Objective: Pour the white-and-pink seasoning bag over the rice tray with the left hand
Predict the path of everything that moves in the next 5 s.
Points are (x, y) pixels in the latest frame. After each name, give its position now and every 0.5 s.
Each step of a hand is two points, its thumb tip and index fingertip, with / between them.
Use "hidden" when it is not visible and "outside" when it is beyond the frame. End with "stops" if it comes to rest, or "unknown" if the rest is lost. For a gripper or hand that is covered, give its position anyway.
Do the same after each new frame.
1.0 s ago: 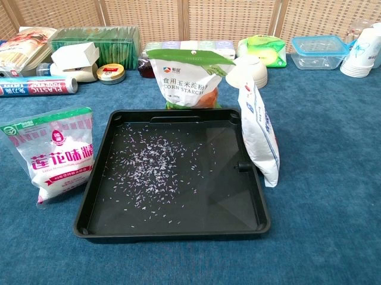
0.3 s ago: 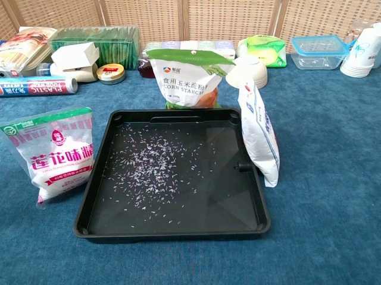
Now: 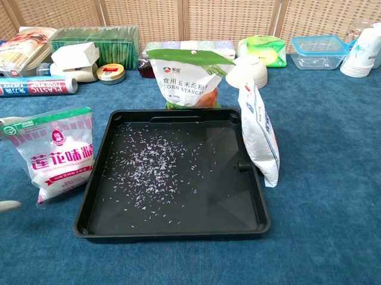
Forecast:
white-and-pink seasoning bag: (57, 153) (57, 154) (57, 155) (56, 153) (49, 137) (44, 118) (73, 111) (95, 112) (95, 116) (90, 120) (90, 119)
left robot hand: (21, 204)/(21, 119) (46, 199)/(46, 134) (69, 189)/(62, 148) (70, 174)/(64, 145) (59, 162)/(57, 132) (42, 140)/(60, 104) (62, 126)/(89, 99) (81, 117)/(110, 105) (87, 111)/(113, 112) (81, 111)/(108, 113) (83, 113)/(108, 112)

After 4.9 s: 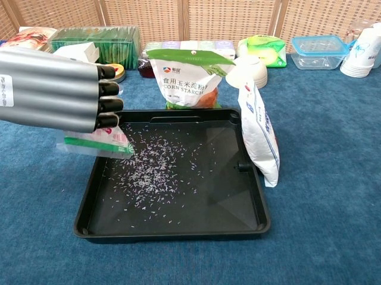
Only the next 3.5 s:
white-and-pink seasoning bag: (93, 121) (72, 102) (52, 96) (61, 109) (76, 134) (75, 141) (74, 145) (74, 145)
left robot hand: (85, 113)/(111, 115) (71, 117)/(87, 94) (60, 122)/(62, 89) (71, 134)/(70, 100) (80, 156)/(83, 113) (59, 164)/(81, 105) (46, 169)/(80, 101) outside

